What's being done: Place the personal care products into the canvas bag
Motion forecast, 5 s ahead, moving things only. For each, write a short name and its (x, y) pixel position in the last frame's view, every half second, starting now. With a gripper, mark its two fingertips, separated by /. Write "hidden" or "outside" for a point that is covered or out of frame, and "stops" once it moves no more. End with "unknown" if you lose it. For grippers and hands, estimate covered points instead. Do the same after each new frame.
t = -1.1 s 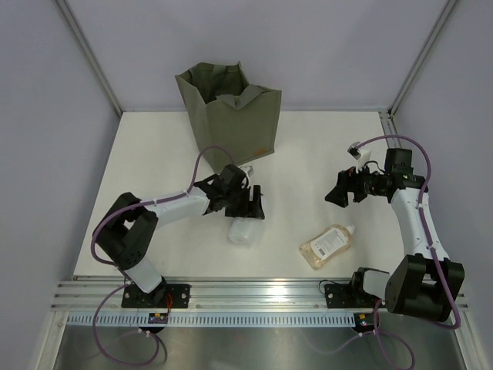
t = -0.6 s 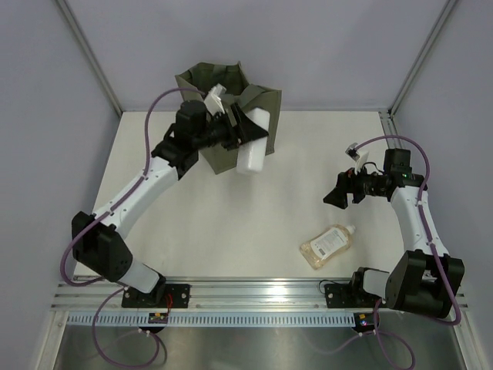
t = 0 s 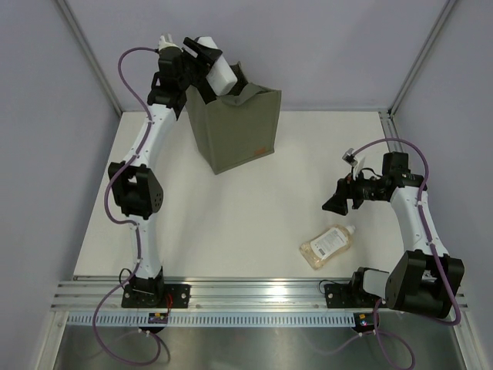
amber bottle with white label: (327, 246) (327, 246) (327, 246) (327, 246) (326, 246) (323, 239) (315, 217) (306, 182) (294, 129) (262, 84) (230, 66)
robot's left gripper: (210, 67)/(219, 51) (206, 79)/(220, 66) (193, 72)/(218, 67) (156, 138)/(185, 138) (162, 195)/(186, 189) (176, 215)/(196, 206) (177, 216)/(196, 206) (177, 216)/(196, 205) (178, 215)/(197, 203) (182, 213)/(200, 201) (182, 212)/(200, 201)
robot's right gripper: (323, 207)/(333, 196) (325, 218)/(332, 201) (324, 238)/(315, 212) (337, 262)/(325, 237) (330, 255)/(318, 231) (323, 253)/(314, 230) (307, 238)/(310, 219) (294, 185)/(301, 188) (293, 125)/(300, 138) (253, 51)/(265, 61) (214, 62)/(234, 64)

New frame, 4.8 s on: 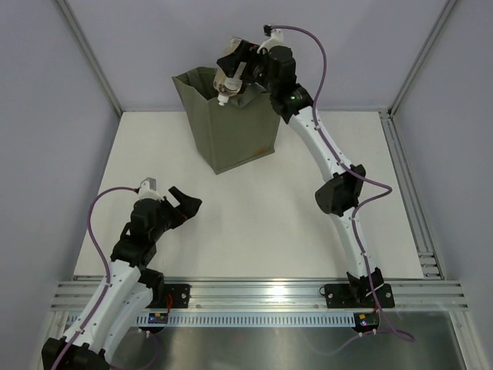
amber bottle with white label: (230, 70) (232, 56) (228, 59) (228, 82) (242, 79) (236, 87) (232, 97) hidden hidden hidden hidden
robot's left gripper: (181, 211)/(200, 200) (183, 214)/(202, 203) (183, 213)/(201, 202) (180, 208)/(201, 201) (184, 203)/(204, 198) (184, 204)/(203, 199) (186, 206)/(205, 200) (185, 205)/(205, 199) (182, 200)/(203, 195) (179, 196)/(202, 191) (177, 196)/(200, 191)
robot's right gripper: (220, 61)/(239, 64) (223, 44)/(243, 47) (208, 72)/(228, 60) (218, 96)/(236, 79) (226, 86)/(244, 74) (223, 93)/(241, 83) (226, 103)/(236, 94) (223, 83)/(234, 74) (255, 69)/(273, 60) (352, 140)/(383, 140) (364, 151)/(396, 155)

